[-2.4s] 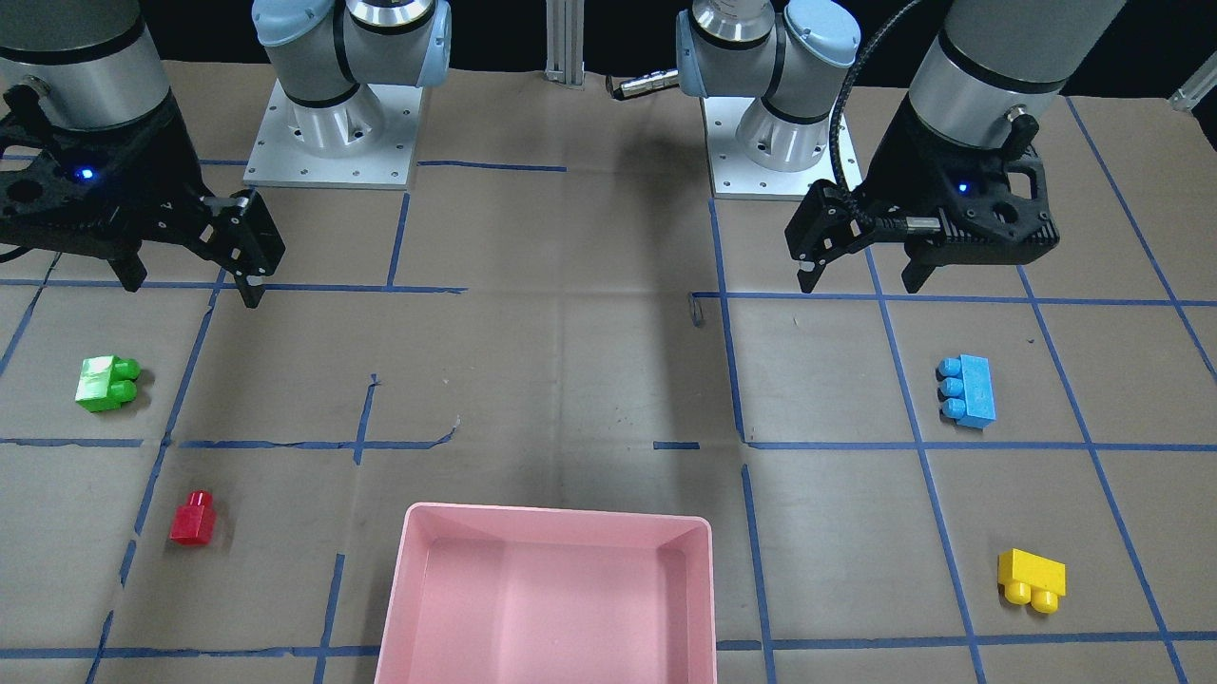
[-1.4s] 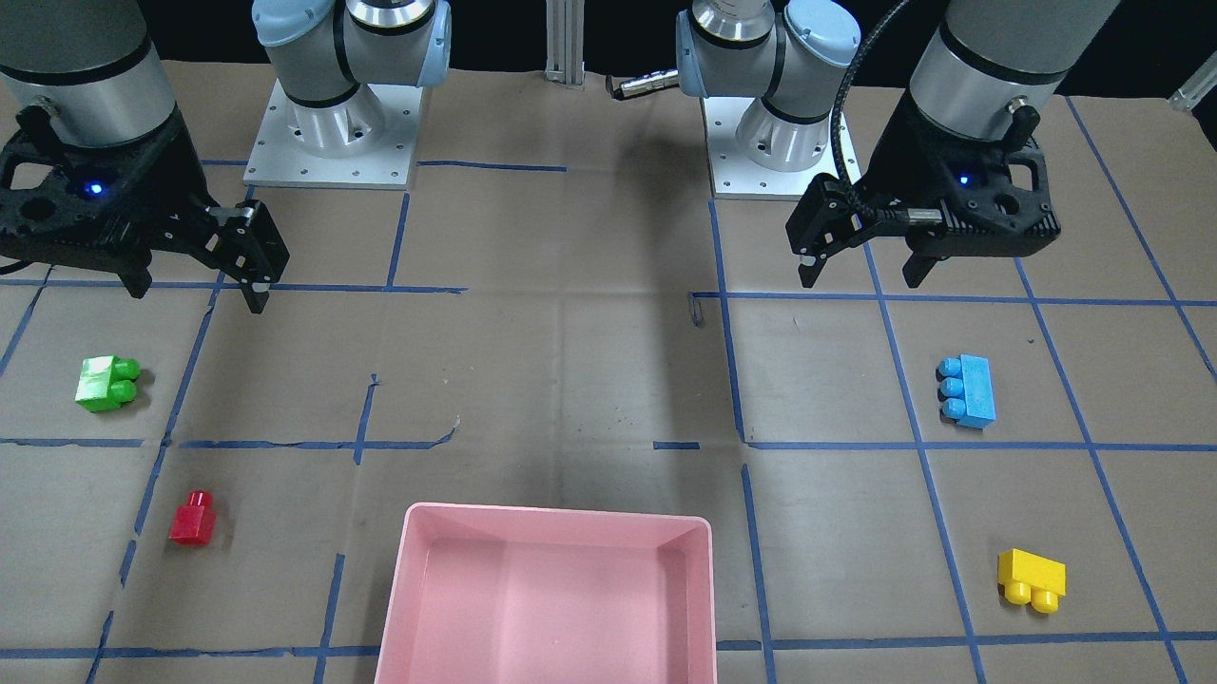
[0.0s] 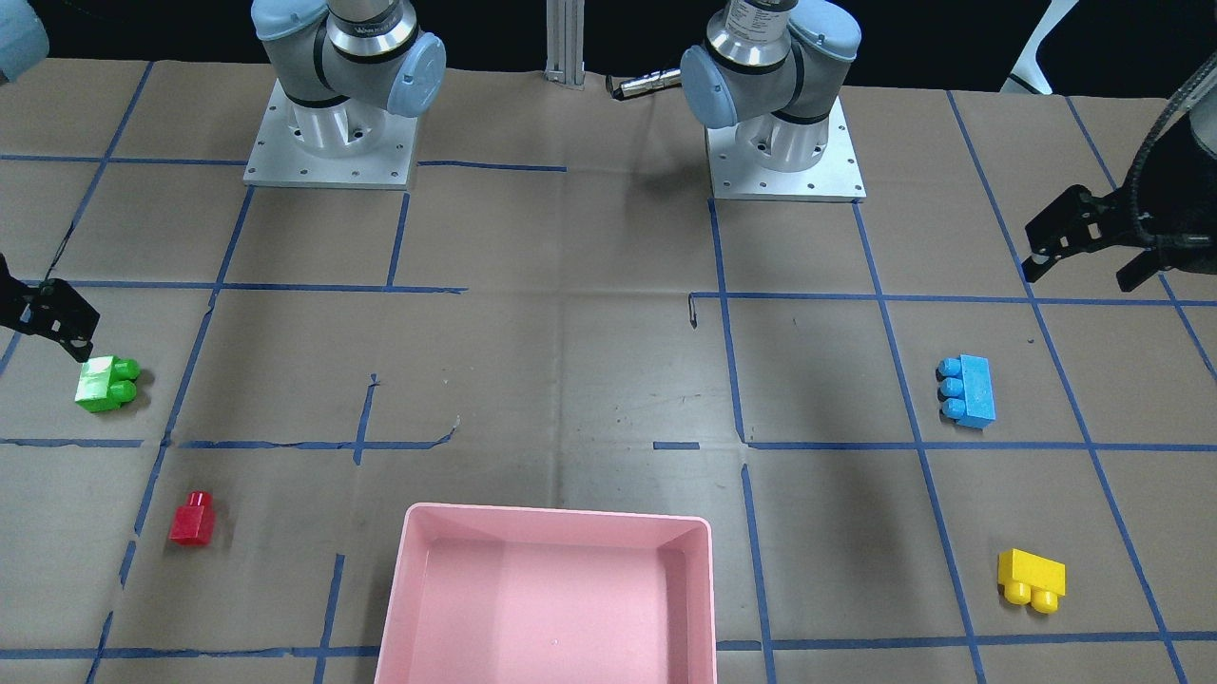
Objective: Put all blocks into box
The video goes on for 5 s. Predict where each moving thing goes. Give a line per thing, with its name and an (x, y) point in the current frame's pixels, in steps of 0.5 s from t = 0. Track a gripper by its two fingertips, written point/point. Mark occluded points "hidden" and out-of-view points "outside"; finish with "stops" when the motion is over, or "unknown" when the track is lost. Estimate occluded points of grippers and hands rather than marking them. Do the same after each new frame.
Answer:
green block: (108, 384) (107, 386) (107, 388) (105, 388) (125, 401) (215, 462) (305, 522) (386, 581) (415, 633) (441, 680) (441, 680)
blue block: (966, 389) (966, 389) (966, 389) (967, 393) (968, 396) (969, 397) (971, 399) (980, 401) (1035, 403) (1068, 413) (856, 512)
robot's left gripper: (1126, 286)/(1040, 274) (1130, 294)/(1055, 278) (1088, 317)/(1019, 301) (1032, 356)/(969, 342) (997, 394)/(937, 379) (985, 402)/(927, 387) (973, 402)/(935, 391) (1005, 401)/(964, 391) (1098, 378)/(1050, 372) (1090, 431)/(1039, 432) (919, 538)/(865, 549)
robot's right gripper: (86, 358)/outside (123, 377)/(48, 377) (146, 384)/(80, 382) (145, 380)/(82, 379) (130, 381)/(84, 380) (97, 376)/(44, 378) (278, 452)/(217, 469) (459, 583)/(400, 615) (469, 624)/(384, 675) (391, 628)/(279, 678) (220, 531)/(104, 551)

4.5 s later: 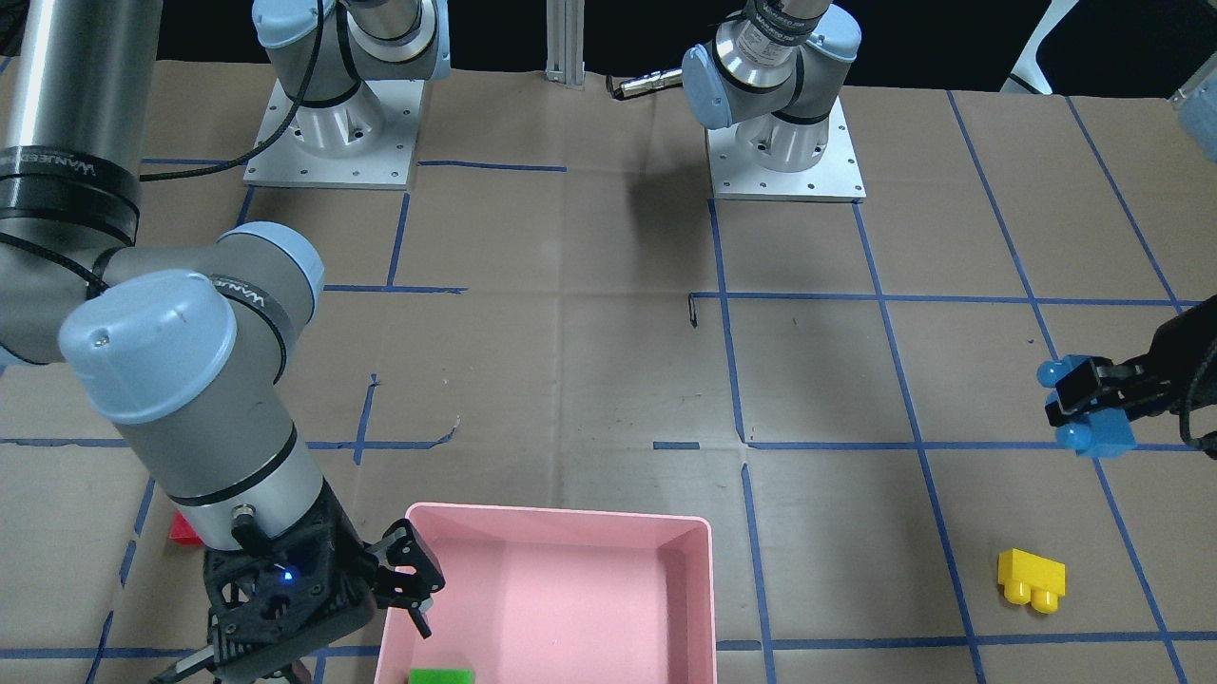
red block: (192, 519) (192, 519) (192, 519) (192, 519) (192, 519) (186, 518) (175, 517) (199, 525) (305, 556) (465, 605) (518, 631)
blue block: (1086, 405) (874, 503) (663, 602) (637, 618) (623, 630) stops
robot's left gripper: (1096, 423)/(1046, 423) (941, 529)/(887, 539) (704, 607)/(648, 623) (655, 630)/(588, 652) (749, 608)/(658, 637) (998, 559)/(907, 576) (1172, 541)/(1085, 540) (1177, 523)/(1115, 555) (1159, 484)/(1146, 558) (1114, 492)/(1120, 571) (1063, 537)/(1068, 611)
robot's right gripper: (406, 628)/(296, 680) (233, 542)/(116, 565) (165, 507)/(66, 511) (185, 552)/(100, 553) (220, 549)/(147, 551) (225, 533)/(176, 534) (212, 532)/(182, 532) (204, 530)/(169, 534) (343, 552)/(306, 563) (520, 613)/(485, 628) (557, 629)/(509, 651)

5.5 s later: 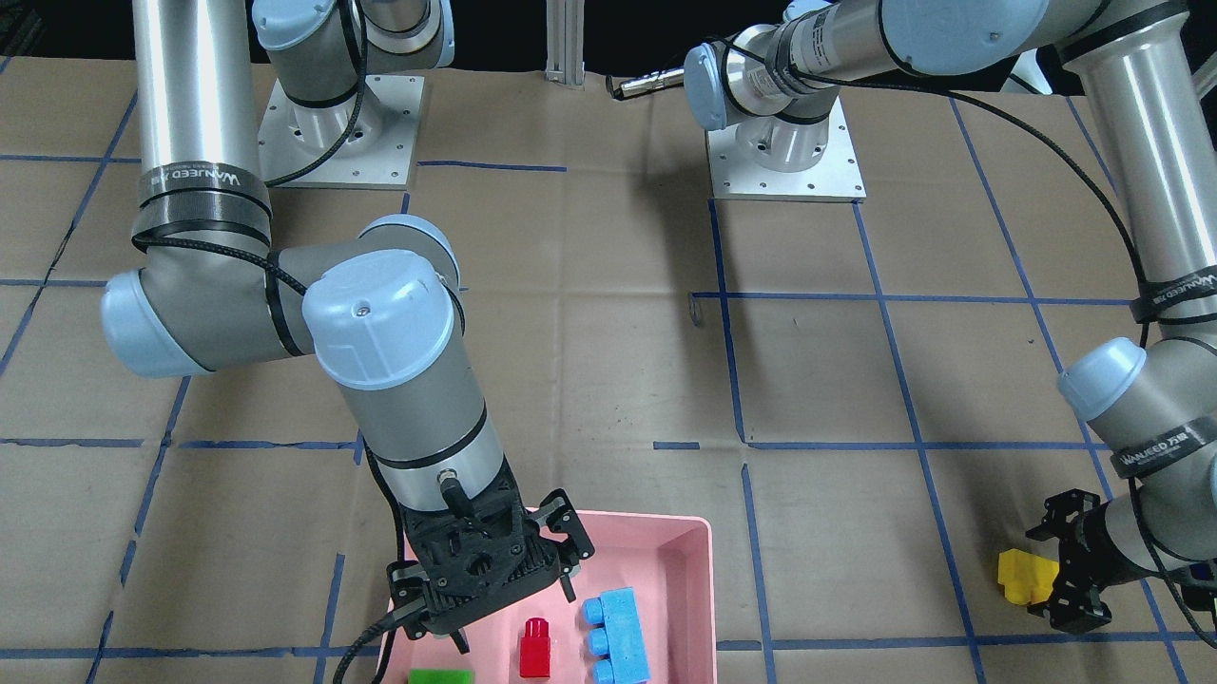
yellow block: (1031, 579) (1033, 574) (1036, 568) (1041, 577) (1045, 586) (1065, 583) (1047, 580) (844, 585) (707, 592) (648, 601) (589, 611)
robot's left gripper: (1034, 539)/(1038, 609) (1024, 546)/(1027, 606) (1025, 561)/(1027, 597) (1026, 582)/(1027, 593) (1024, 593)/(1026, 603) (1081, 599)/(1083, 611) (1038, 575)/(1034, 585) (799, 559)/(788, 564) (671, 583)/(659, 584) (645, 625)/(611, 626) (711, 621)/(623, 621)
robot's right gripper: (565, 594)/(468, 640) (491, 485)/(390, 526) (430, 314)/(320, 334) (388, 236)/(285, 239) (340, 241)/(244, 237) (331, 248)/(234, 243) (326, 250)/(227, 244) stops

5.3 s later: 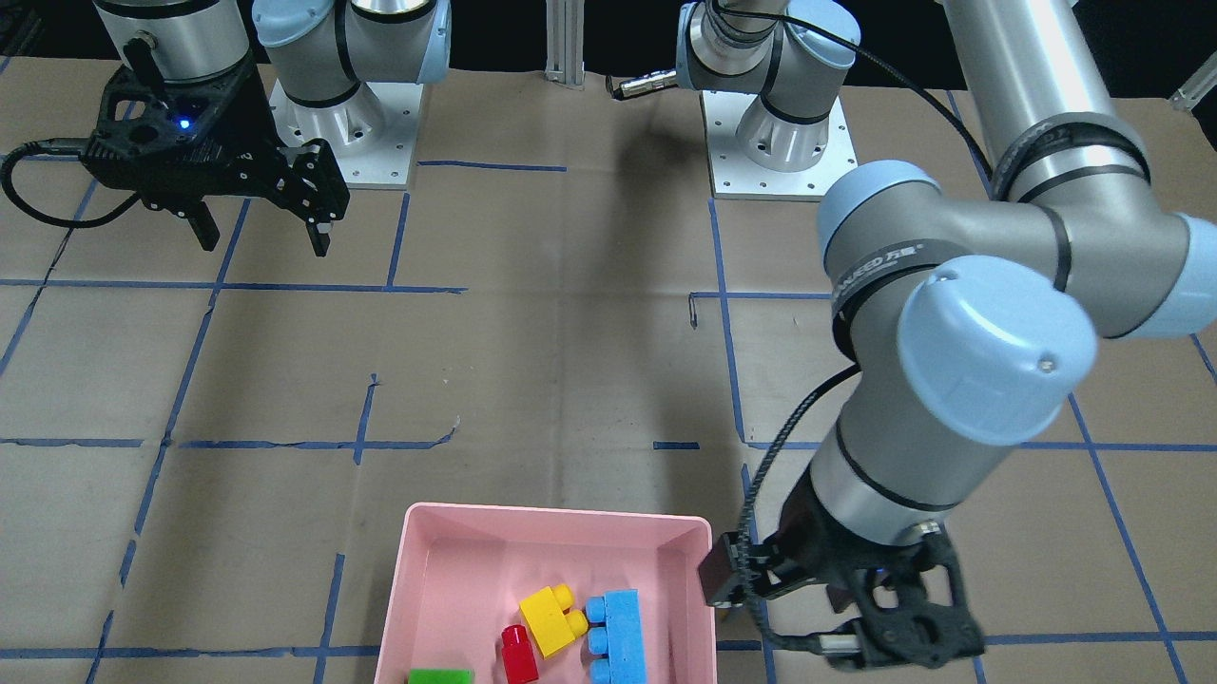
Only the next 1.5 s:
robot's left gripper: (828, 600)/(728, 609) (989, 492)/(893, 514) (900, 371)/(801, 375) (854, 325)/(754, 320)

